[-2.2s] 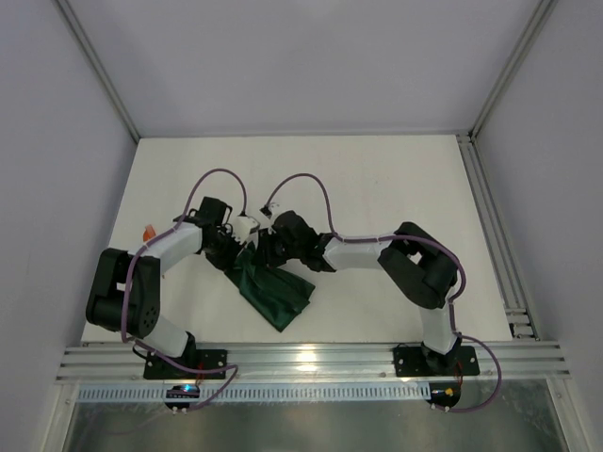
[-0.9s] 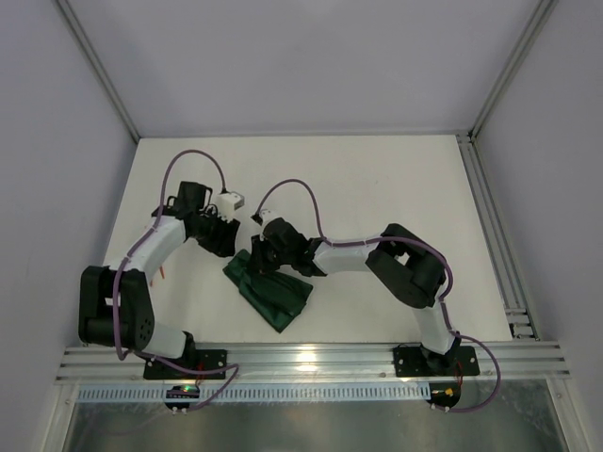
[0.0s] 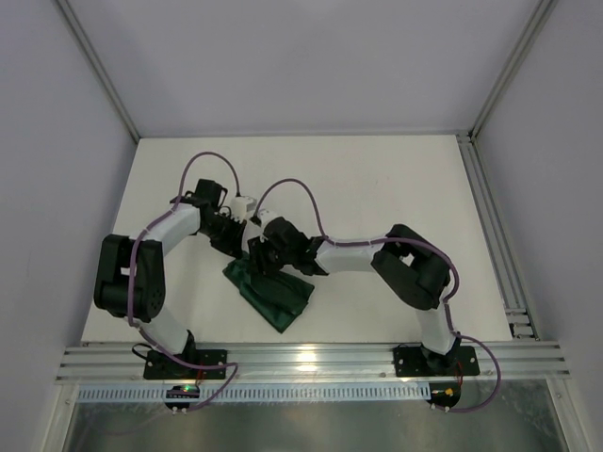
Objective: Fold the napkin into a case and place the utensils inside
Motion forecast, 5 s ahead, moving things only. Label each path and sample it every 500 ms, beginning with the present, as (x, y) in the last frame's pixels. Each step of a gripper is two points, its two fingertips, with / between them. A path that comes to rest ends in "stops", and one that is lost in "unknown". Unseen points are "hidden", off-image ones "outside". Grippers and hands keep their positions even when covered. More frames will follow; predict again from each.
dark green napkin: (269, 288) (268, 291) (267, 293) (266, 294) (269, 283) (274, 276) (276, 277) stops
robot's left gripper: (241, 256)/(241, 256) (238, 262)/(238, 262) (237, 263)/(237, 263) (237, 265)/(237, 265) (235, 263)/(235, 263) (239, 252)/(239, 252) (236, 269)/(236, 269) stops
robot's right gripper: (248, 270)/(258, 265) (293, 273)/(305, 266) (304, 293)/(317, 289) (296, 298)/(306, 295) (301, 281)/(302, 280) (308, 254)/(311, 252) (315, 259)/(323, 250) (303, 271)/(303, 271) (299, 266)/(299, 266) (300, 269)/(300, 269) (301, 270)/(301, 270)

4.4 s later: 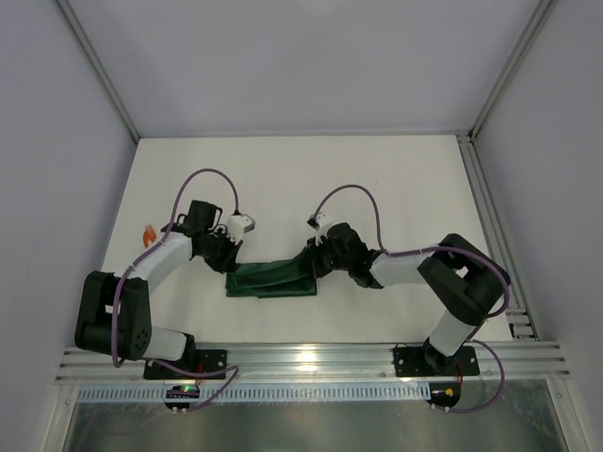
dark green napkin: (276, 277) (276, 280) (275, 284) (277, 284) (276, 285) (276, 286) (276, 287) (276, 288) (280, 287) (283, 287) (285, 285)
robot's left gripper: (234, 269)/(234, 269) (235, 268)/(235, 268) (236, 294)/(236, 294) (235, 292)/(235, 292) (236, 291)/(236, 291) (236, 291)/(236, 292) (234, 283)/(238, 290) (238, 271)/(240, 286) (250, 274)/(245, 297) (254, 286)/(253, 291) (254, 290)/(254, 290)
robot's right gripper: (299, 266)/(299, 266) (300, 271)/(300, 271) (298, 269)/(298, 269) (298, 258)/(303, 256) (292, 253)/(301, 249) (306, 264)/(307, 264) (309, 273)/(309, 273) (310, 271)/(310, 271) (308, 269)/(308, 269) (311, 267)/(311, 267) (310, 266)/(315, 262)

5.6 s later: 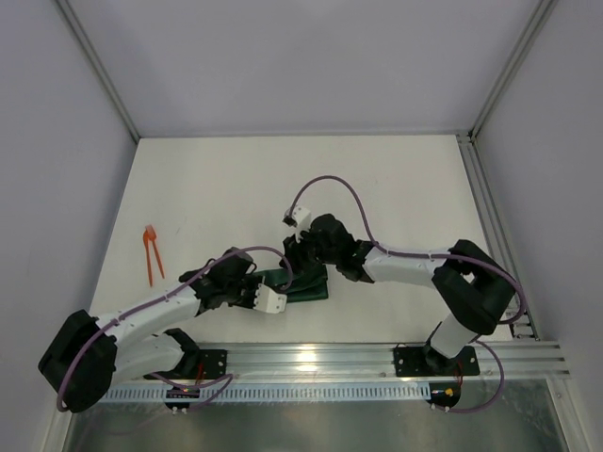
dark green napkin: (286, 285) (285, 289) (285, 292) (284, 294) (287, 292) (293, 287) (298, 282) (296, 268) (297, 255) (301, 247) (301, 248)
robot's left gripper: (255, 292)/(255, 292) (253, 301)/(253, 301) (254, 303)/(252, 313) (257, 287)/(255, 301) (259, 287)/(257, 305) (262, 298)/(262, 299) (264, 298)/(264, 298) (267, 296)/(267, 296) (275, 276)/(275, 276) stops
robot's right gripper: (281, 263)/(288, 256) (282, 281)/(284, 279) (286, 277)/(287, 276) (285, 276)/(287, 275) (286, 277)/(287, 275) (287, 276)/(288, 274) (319, 279)/(328, 276) (334, 280)/(337, 280) (322, 240)/(323, 240) (314, 206)/(326, 204) (306, 220)/(307, 219)

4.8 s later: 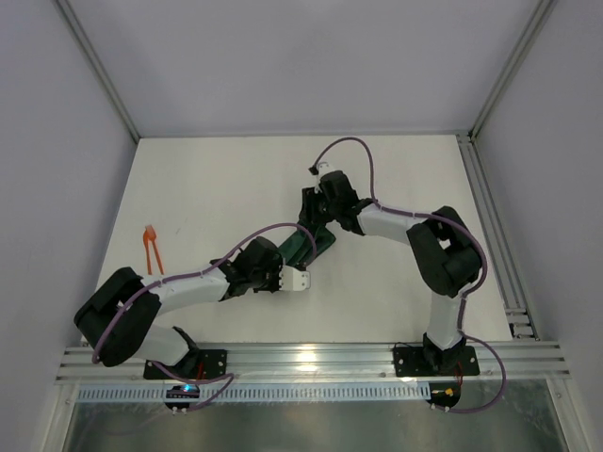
dark green napkin: (301, 247) (302, 250) (300, 256) (298, 262) (297, 266) (295, 268) (294, 270) (294, 269) (296, 265) (298, 267) (300, 270)
robot's left gripper: (275, 276)/(275, 276) (275, 277)/(275, 277) (274, 277)/(274, 277) (273, 280)/(273, 280) (269, 288)/(269, 288) (266, 291)/(266, 291) (267, 292)/(267, 292) (269, 288)/(269, 294) (273, 281)/(273, 285) (268, 287)/(268, 289) (268, 287)/(268, 290)
robot's right gripper: (301, 217)/(312, 214) (318, 230)/(318, 230) (324, 230)/(324, 230) (321, 236)/(331, 233) (292, 265)/(299, 251) (284, 293)/(288, 275) (284, 288)/(287, 272) (286, 280)/(287, 275) (286, 280)/(287, 277) (291, 278)/(293, 266) (292, 253)/(296, 248)

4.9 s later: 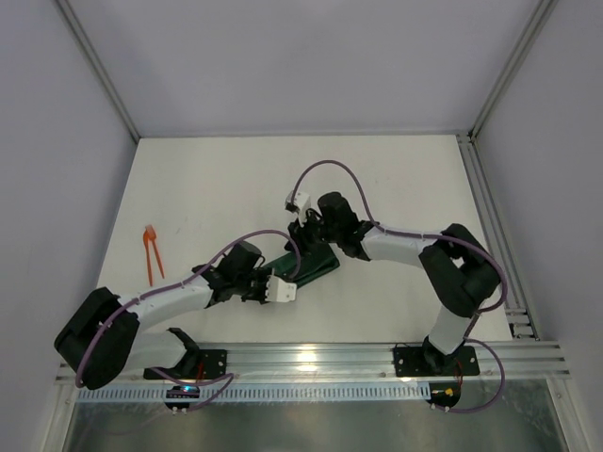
dark green napkin: (301, 268) (298, 273) (298, 277) (298, 278) (297, 279) (295, 279) (293, 278) (294, 275) (295, 273) (306, 267) (340, 250)
robot's left gripper: (268, 287)/(268, 289) (267, 285)/(266, 296) (265, 262)/(269, 279) (265, 267)/(270, 284) (266, 263)/(272, 277) (269, 273)/(270, 278) (265, 276)/(265, 276) (265, 264)/(265, 264) (265, 264)/(265, 264) (265, 261)/(265, 261) (262, 231)/(268, 252)
robot's right gripper: (285, 248)/(290, 241) (300, 256)/(303, 253) (304, 257)/(308, 255) (306, 260)/(310, 258) (306, 262)/(309, 260) (306, 263)/(309, 261) (299, 265)/(306, 251) (295, 230)/(294, 213) (284, 271)/(282, 258) (281, 269)/(282, 267) (297, 250)/(297, 250)

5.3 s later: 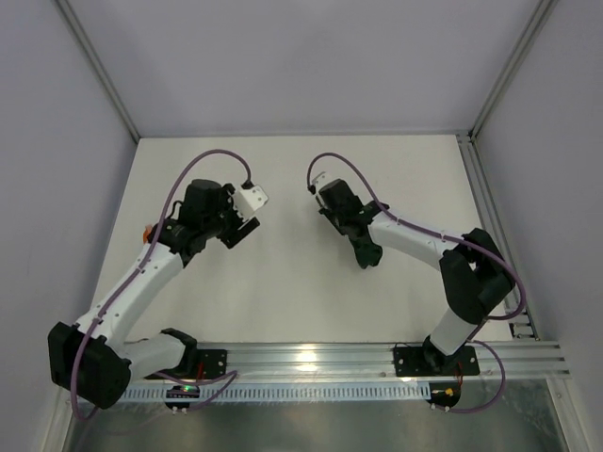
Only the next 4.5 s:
dark green napkin: (360, 240) (337, 247) (333, 248) (333, 248) (333, 248) (333, 248) (333, 248) (333, 249) (333, 250) (335, 244)
robot's left gripper: (229, 209)/(244, 230) (212, 207)/(230, 225) (209, 207)/(228, 224) (210, 208)/(228, 225) (212, 209)/(231, 226) (215, 211)/(233, 229) stops
robot's right gripper: (346, 219)/(346, 219) (334, 243)/(334, 242) (305, 256)/(314, 242) (309, 278)/(325, 262) (330, 284)/(348, 269) (324, 290)/(342, 272) (325, 276)/(345, 262) (327, 285)/(345, 271) (331, 282)/(336, 278) (345, 267)/(345, 267)

